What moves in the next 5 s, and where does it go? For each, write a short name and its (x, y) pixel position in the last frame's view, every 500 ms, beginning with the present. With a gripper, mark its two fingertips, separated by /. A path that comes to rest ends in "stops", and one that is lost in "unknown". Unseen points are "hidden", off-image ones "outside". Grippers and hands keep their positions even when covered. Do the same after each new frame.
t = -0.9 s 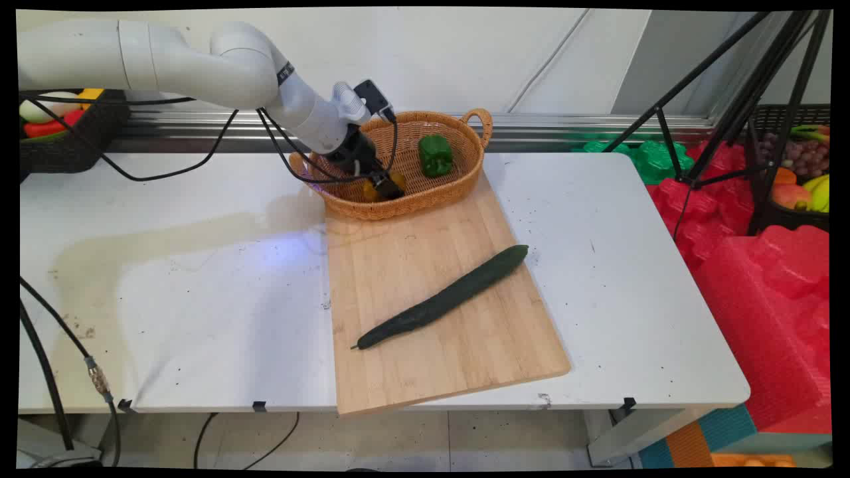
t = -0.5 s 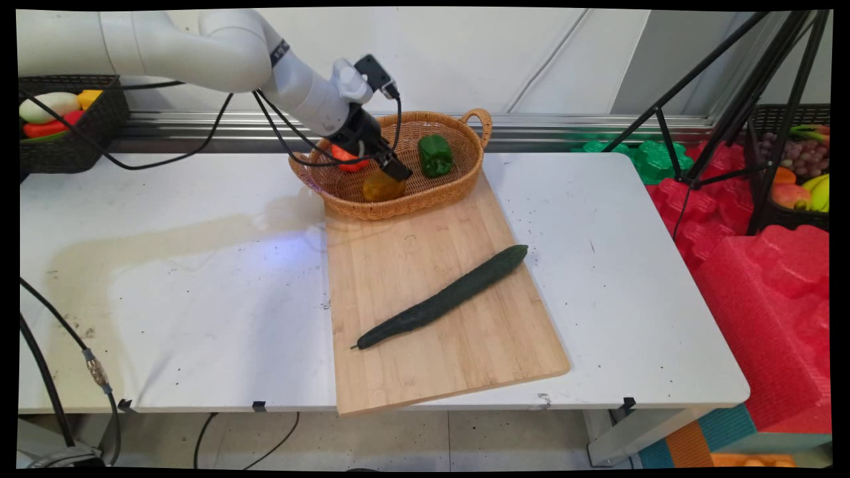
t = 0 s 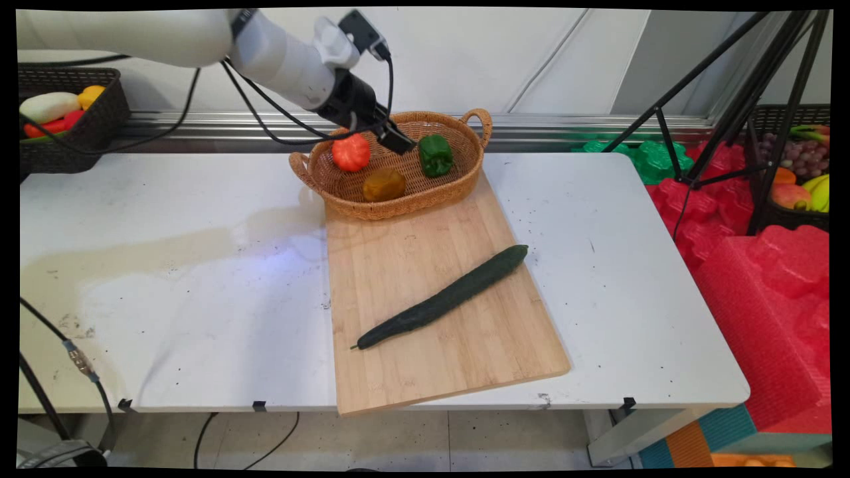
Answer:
dark green cucumber: (444, 299) (444, 299) (444, 299) (444, 299) (444, 299) (444, 299) (444, 299) (444, 296) (445, 280) (441, 224) (418, 154)
black robot gripper: (405, 150)/(404, 138) (395, 161)/(406, 151) (391, 218)/(407, 206) (412, 256)/(427, 244) (438, 279)/(446, 267) (457, 300)/(453, 281) (465, 314)/(455, 290) (462, 312)/(452, 289) (457, 293)/(451, 275) (453, 235)/(446, 218) (431, 160)/(424, 145)

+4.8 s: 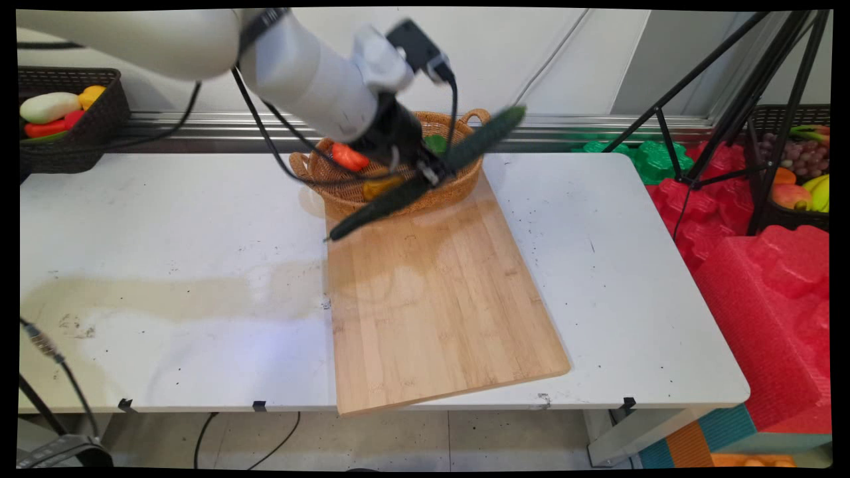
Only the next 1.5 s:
dark green cucumber: (430, 174) (401, 123) (389, 136) (378, 154)
black robot gripper: (441, 182)/(434, 166) (416, 127)/(408, 114) (408, 132)/(404, 118) (400, 141)/(401, 127)

